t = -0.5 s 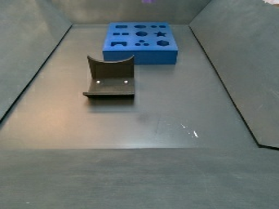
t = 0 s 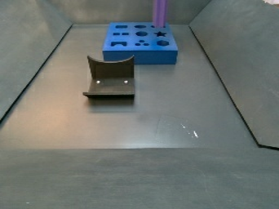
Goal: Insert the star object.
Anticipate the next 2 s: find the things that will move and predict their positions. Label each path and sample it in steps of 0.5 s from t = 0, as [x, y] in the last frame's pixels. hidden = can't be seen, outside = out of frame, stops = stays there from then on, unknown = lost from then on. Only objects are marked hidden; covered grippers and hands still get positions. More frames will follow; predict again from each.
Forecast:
purple star peg: [160, 13] [162, 17] [161, 17] [163, 18] [167, 18]

